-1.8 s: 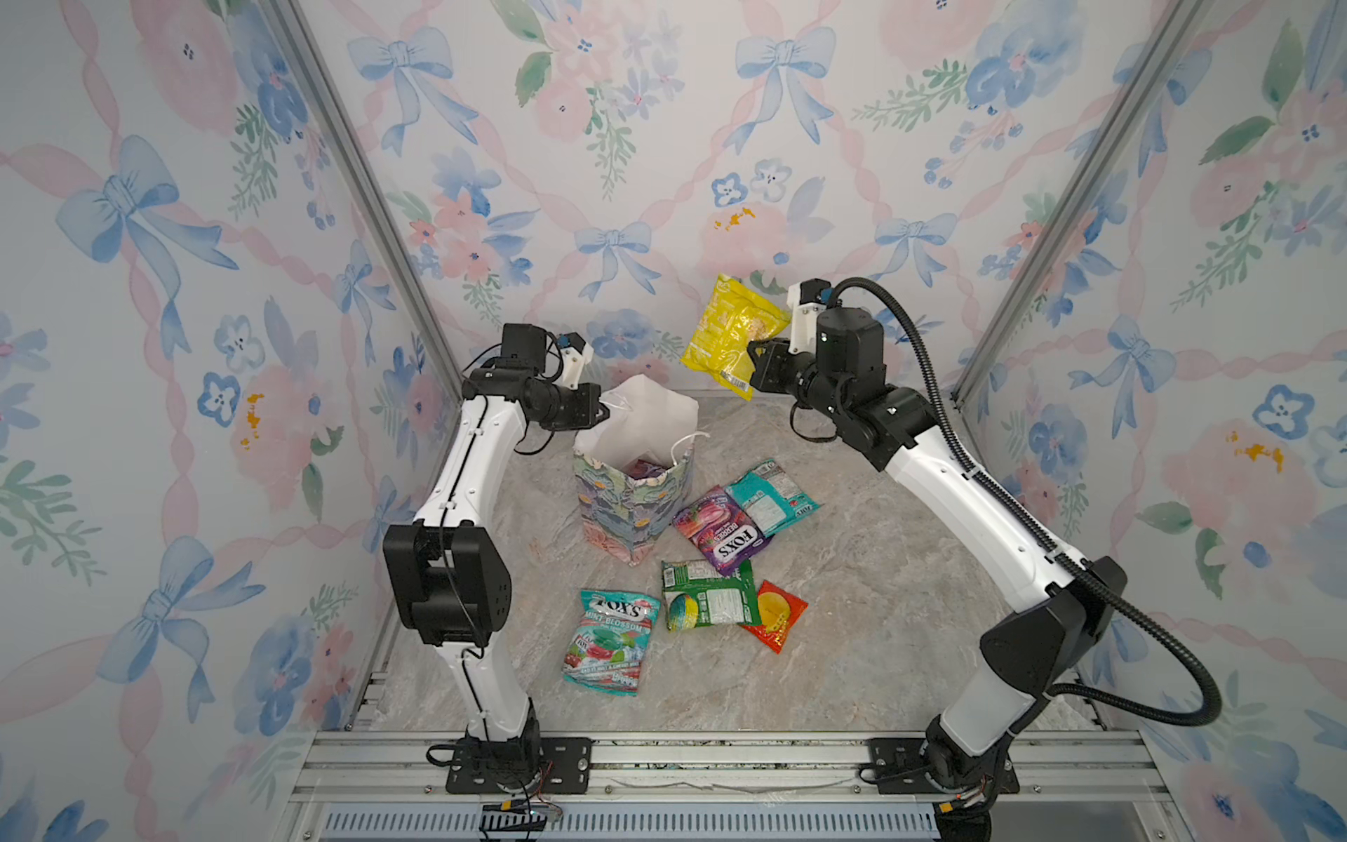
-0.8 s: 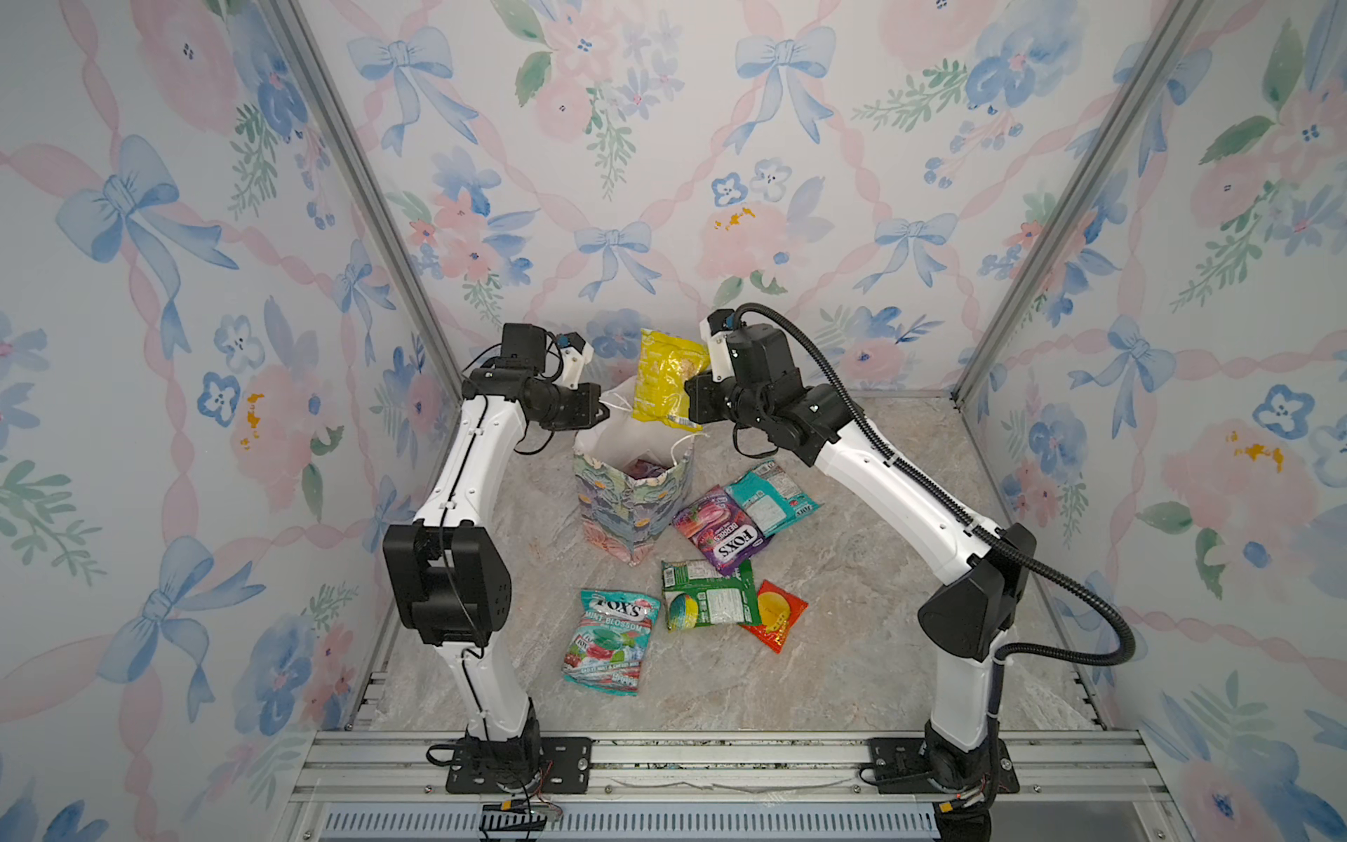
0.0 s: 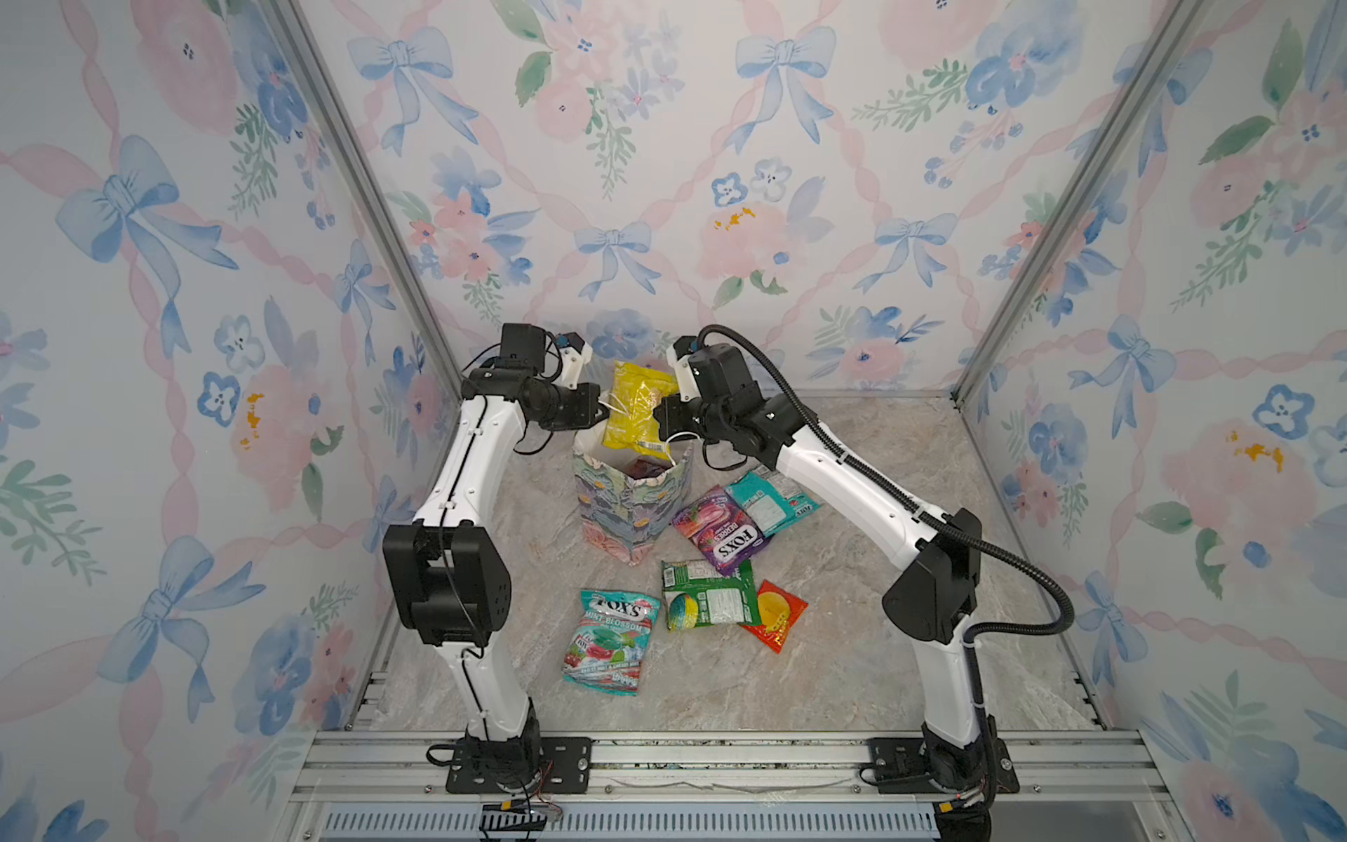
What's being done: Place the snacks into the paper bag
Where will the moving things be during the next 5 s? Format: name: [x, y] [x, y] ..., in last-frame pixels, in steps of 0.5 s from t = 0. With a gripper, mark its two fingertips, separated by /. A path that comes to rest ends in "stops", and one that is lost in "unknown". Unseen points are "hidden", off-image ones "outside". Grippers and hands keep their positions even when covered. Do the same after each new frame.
yellow snack packet: [640, 410] [642, 427] [655, 446] stops
right gripper: [655, 408]/[655, 417] [655, 425]/[655, 434] [636, 417]/[640, 432] [657, 412]/[671, 438] [712, 503]/[721, 525] [704, 570]/[711, 589] [659, 610]/[668, 628] [633, 624]/[644, 642] [626, 625]/[634, 639] [625, 625]/[629, 632] [642, 603]/[646, 610]

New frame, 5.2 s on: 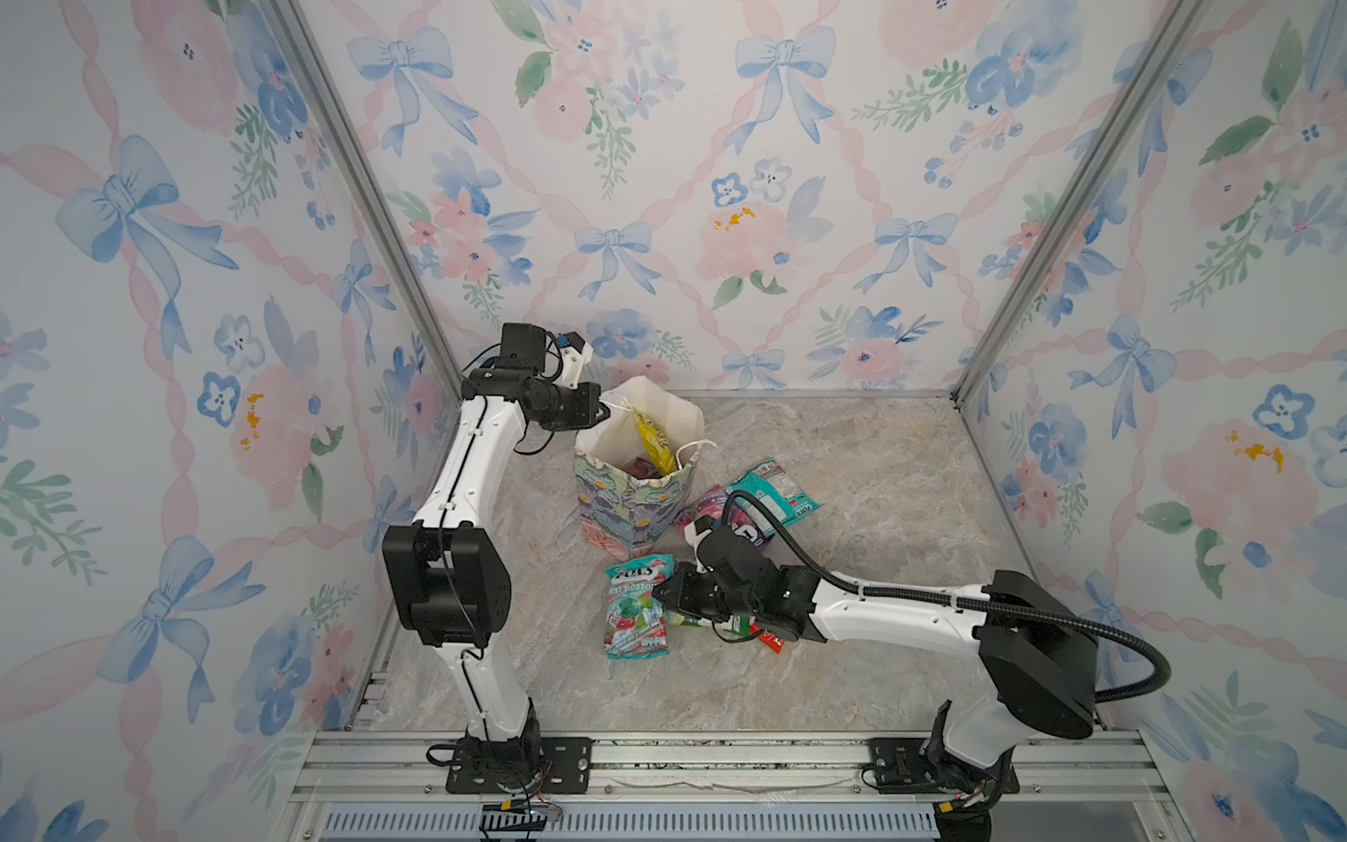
teal Fox's candy packet with fruit print: [640, 606] [718, 565] [779, 512] [779, 438] [762, 375] [699, 354] [669, 383] [663, 411] [656, 418] [644, 426] [641, 435]
right gripper: [652, 589]/[657, 596] [734, 550]/[736, 559] [791, 503]/[794, 512] [790, 431]/[792, 440] [773, 369]/[773, 377] [713, 346]/[715, 354] [684, 373]/[685, 382] [677, 400]/[678, 409] [667, 406]/[668, 414] [654, 415]/[657, 424] [646, 422]/[650, 432]

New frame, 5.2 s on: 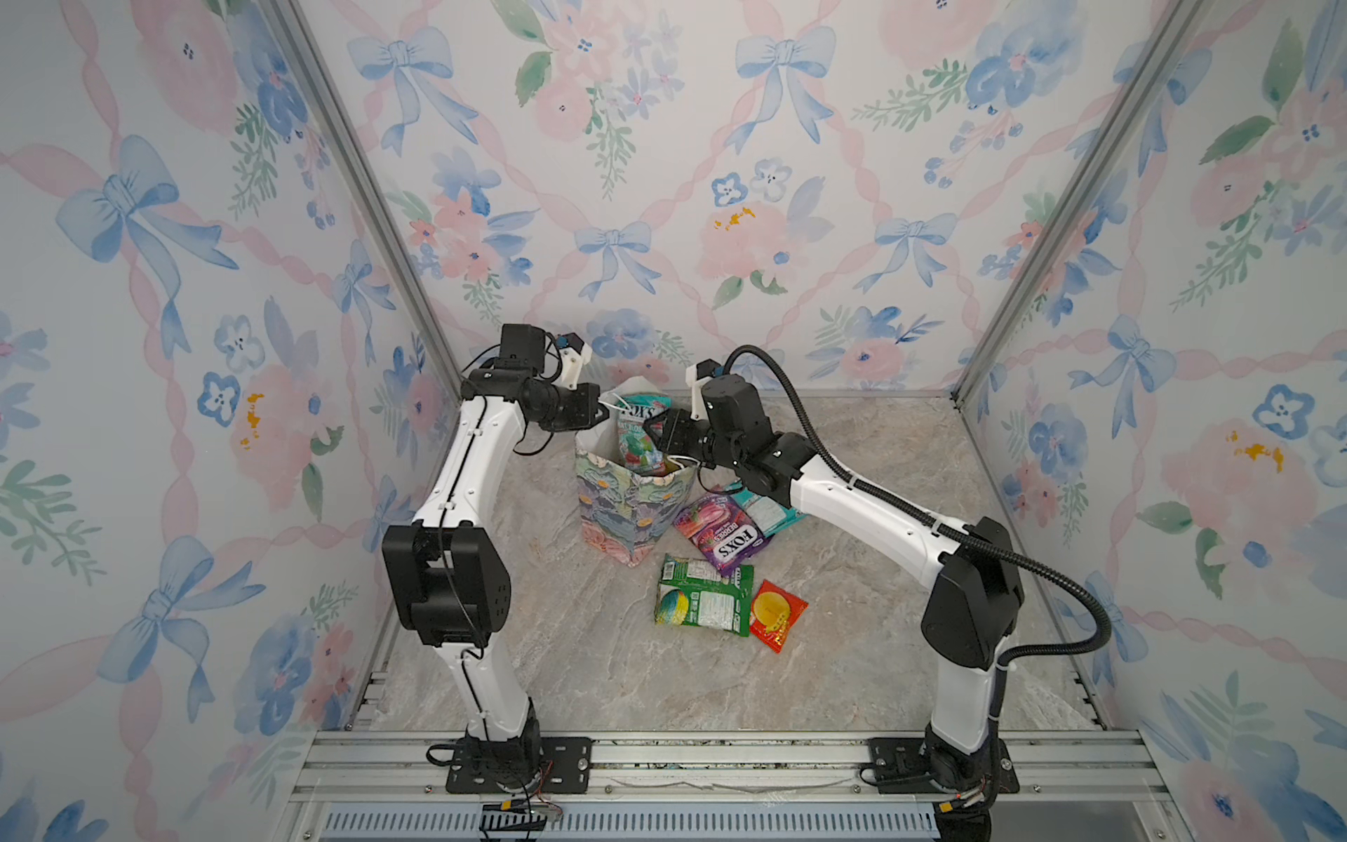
teal Fox's candy packet with fruit print: [642, 438] [643, 457] [644, 477] stops
right gripper: [644, 423]/[648, 434] [693, 423]/[700, 445] [742, 423]/[752, 456] [745, 536]/[754, 563] [714, 615]/[723, 637] [705, 626]/[712, 646] [705, 608]/[715, 626] [711, 603]/[719, 616] [721, 605]/[724, 613] [725, 594]/[727, 603] [722, 569]/[724, 578]

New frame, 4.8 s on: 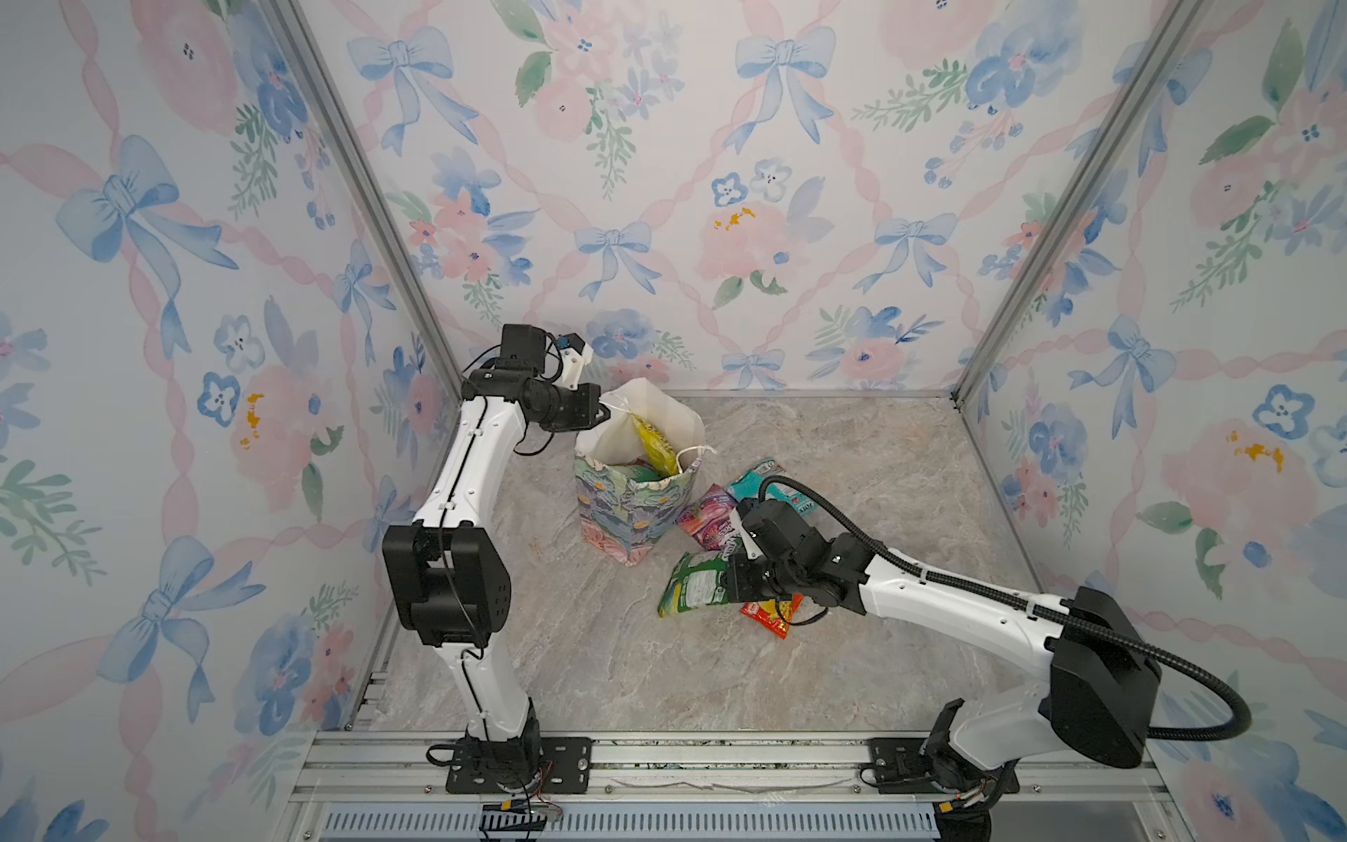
green snack packet: [701, 585] [727, 568] [745, 508] [748, 439] [729, 388] [697, 381] [654, 426] [650, 450] [655, 459] [648, 461] [659, 469]
right gripper: [722, 579]/[724, 587] [727, 542]/[729, 550] [746, 481]/[748, 489] [752, 413]/[754, 421] [730, 360]/[732, 368] [696, 349]/[698, 358] [652, 390]/[654, 399] [640, 427]/[642, 436] [640, 440]/[642, 448] [625, 423]/[638, 453] [639, 395]/[652, 427]

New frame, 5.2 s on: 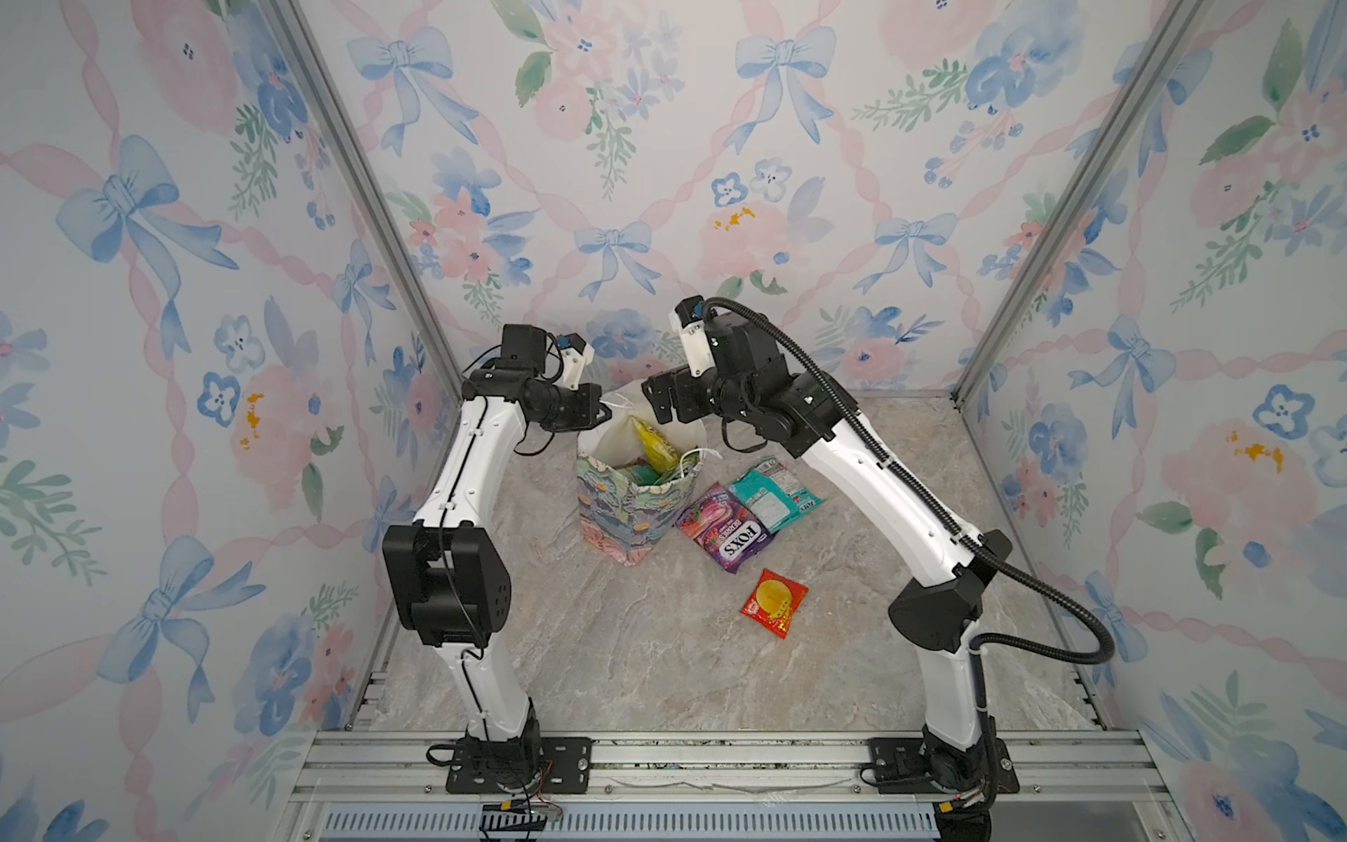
purple Fox's candy packet: [724, 528] [724, 528] [724, 528] [722, 528] [722, 528] [722, 527] [721, 526] [737, 512] [750, 488] [751, 458] [743, 413]
right gripper: [644, 385]/[657, 419] [735, 440]/[747, 476] [747, 502]/[756, 526] [738, 524]/[748, 545] [733, 533]/[745, 551] [734, 536]/[745, 550] [741, 538]/[746, 548] [746, 510]/[748, 518] [749, 474]/[751, 482] [753, 443]/[755, 451] [742, 398]/[744, 407]

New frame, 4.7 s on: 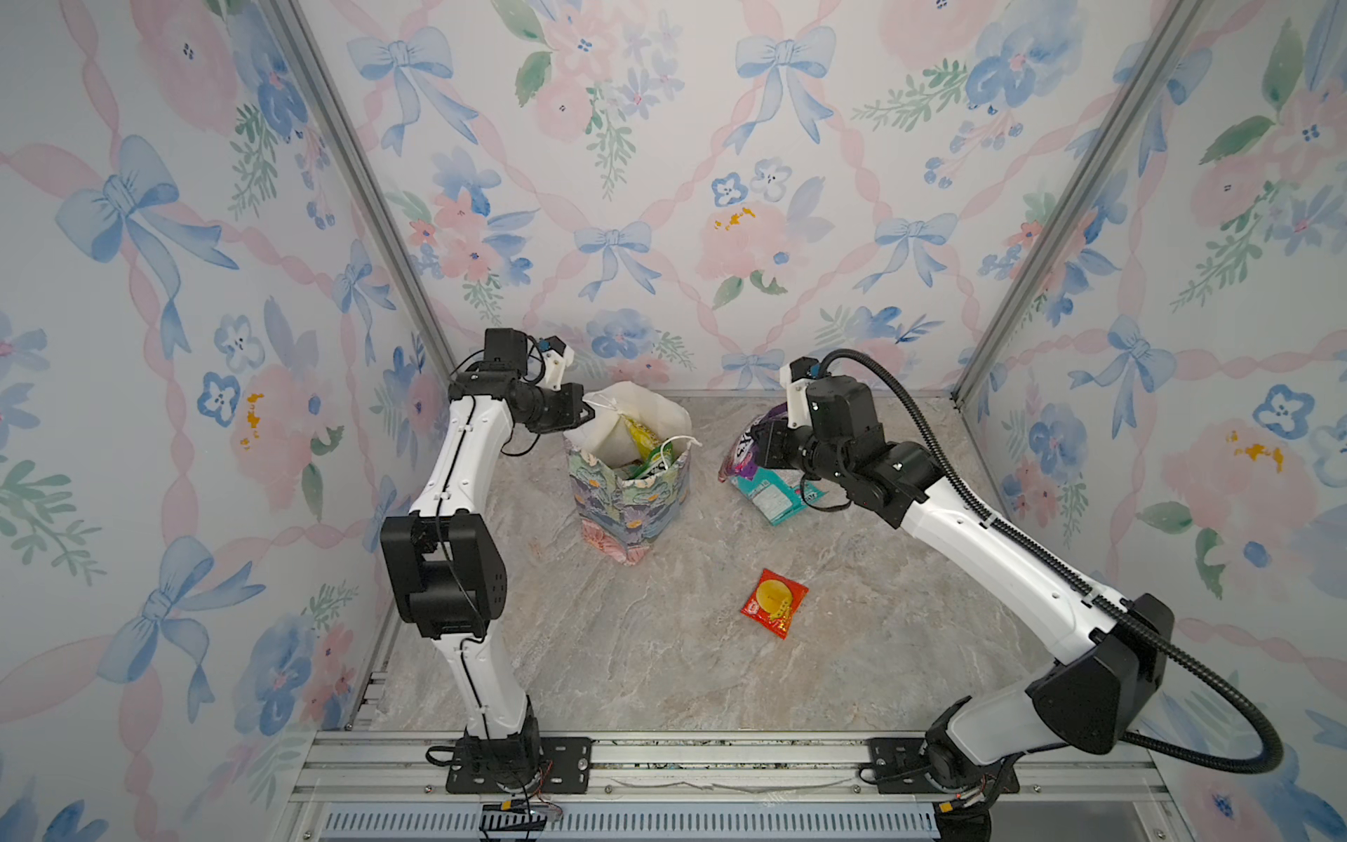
purple Fox's candy packet: [751, 444] [738, 397] [711, 360] [671, 379] [646, 409] [639, 432] [636, 446] stops
right gripper: [754, 432]/[756, 440] [736, 382]/[738, 390] [706, 344]/[708, 352] [665, 361]/[667, 369] [639, 390]/[641, 399] [631, 417]/[634, 426] [619, 416]/[629, 436] [661, 402]/[677, 435] [758, 435]/[769, 466] [802, 488]/[810, 509] [791, 497]/[803, 515]

